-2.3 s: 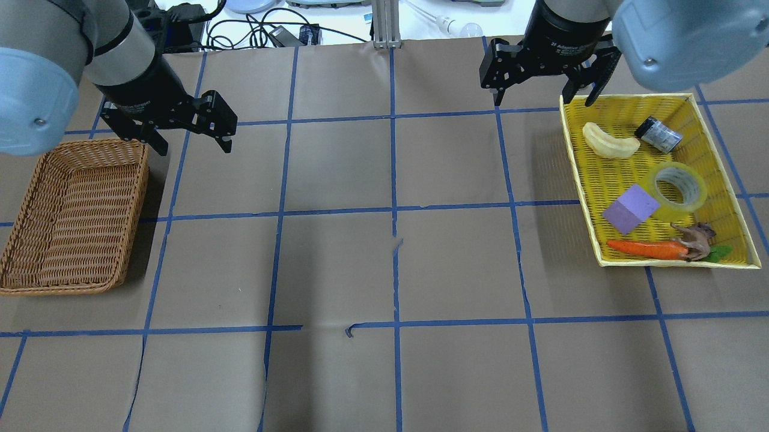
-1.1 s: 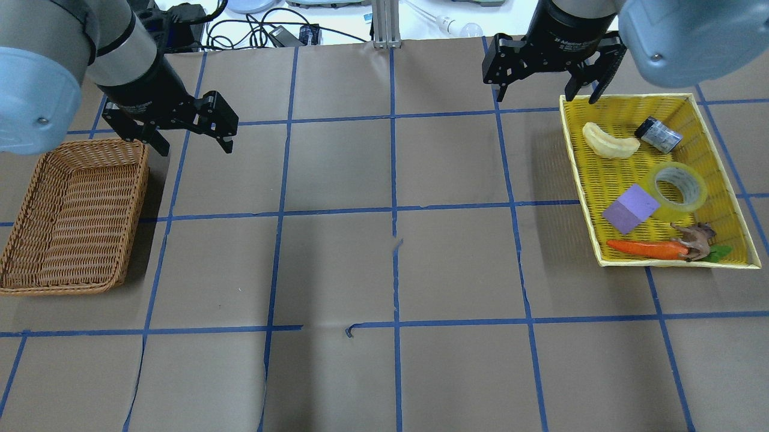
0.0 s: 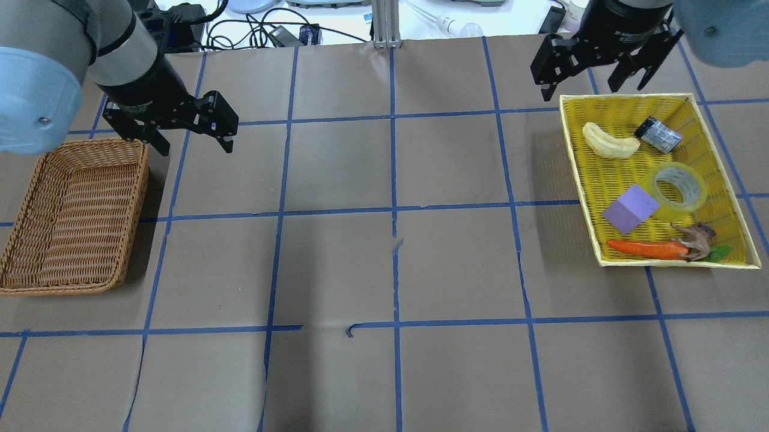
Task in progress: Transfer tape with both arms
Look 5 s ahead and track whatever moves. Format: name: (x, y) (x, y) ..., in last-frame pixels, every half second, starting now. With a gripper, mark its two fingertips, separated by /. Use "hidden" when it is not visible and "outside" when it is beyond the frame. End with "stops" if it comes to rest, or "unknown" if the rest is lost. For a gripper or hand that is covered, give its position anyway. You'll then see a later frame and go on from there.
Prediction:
yellow tape roll: (675, 191) (675, 191) (675, 191) (675, 191) (675, 191) (671, 191) (677, 165) (606, 122) (479, 117) (392, 149) (354, 183)
robot's right gripper: (549, 95)/(610, 87) (598, 102)/(652, 85) (640, 123)/(679, 100) (661, 145)/(691, 122) (669, 173)/(689, 146) (668, 184)/(680, 169) (687, 154)/(692, 147) (641, 98)/(649, 92) (494, 107)/(504, 104) (412, 144)/(421, 142) (373, 177)/(383, 175)

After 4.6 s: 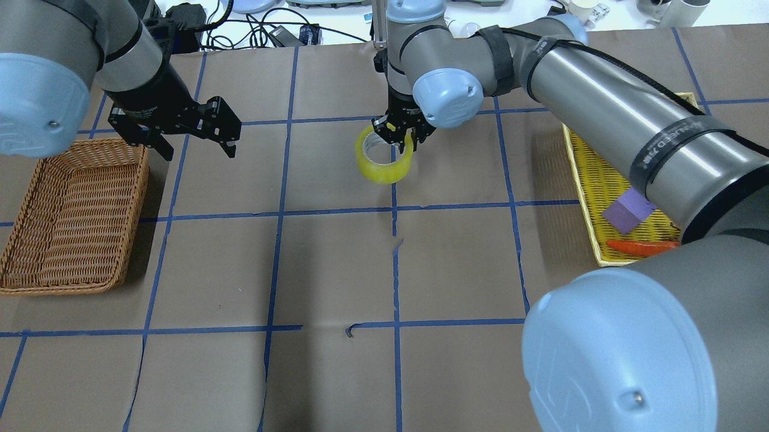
yellow tape roll: (383, 154) (349, 188) (357, 179) (372, 162) (384, 145) (391, 136) stops
robot's left gripper: (174, 156)/(231, 153) (174, 156)/(231, 153) (174, 156)/(231, 152) (175, 157)/(232, 153) (175, 157)/(232, 153) (176, 157)/(233, 153) (176, 153)/(231, 149) (217, 116)/(264, 107) (296, 109)/(335, 97) (335, 121)/(372, 110) (358, 136)/(392, 125)
robot's right gripper: (404, 149)/(414, 147) (369, 182)/(379, 180) (362, 193)/(371, 190) (389, 154)/(398, 152) (399, 131)/(408, 128) (402, 125)/(423, 120) (407, 100)/(451, 91) (485, 96)/(539, 87) (521, 128)/(582, 122) stops

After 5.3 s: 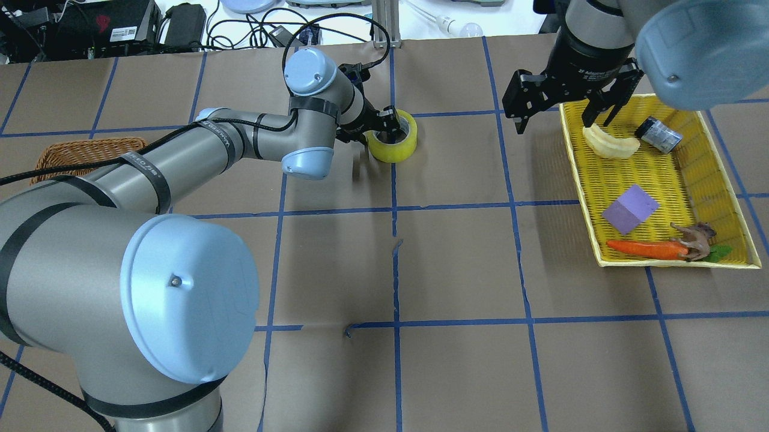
yellow tape roll: (392, 136) (397, 125) (336, 96) (213, 93) (91, 145) (72, 201) (79, 221) stops
robot's left gripper: (363, 139)/(394, 130) (375, 132)/(384, 130) (329, 100)/(338, 98) (182, 86)/(192, 85) (57, 144)/(67, 144) (49, 209)/(59, 209) (38, 210)/(67, 211) (30, 182)/(79, 175) (98, 142)/(157, 131) (193, 145)/(251, 142) (201, 149)/(258, 150)
robot's right gripper: (521, 129)/(583, 123) (524, 129)/(585, 123) (523, 129)/(585, 122) (523, 127)/(585, 121) (523, 126)/(585, 121) (522, 126)/(584, 121) (523, 127)/(584, 121) (522, 127)/(583, 121) (522, 127)/(583, 121) (524, 119)/(586, 113) (525, 113)/(587, 107)

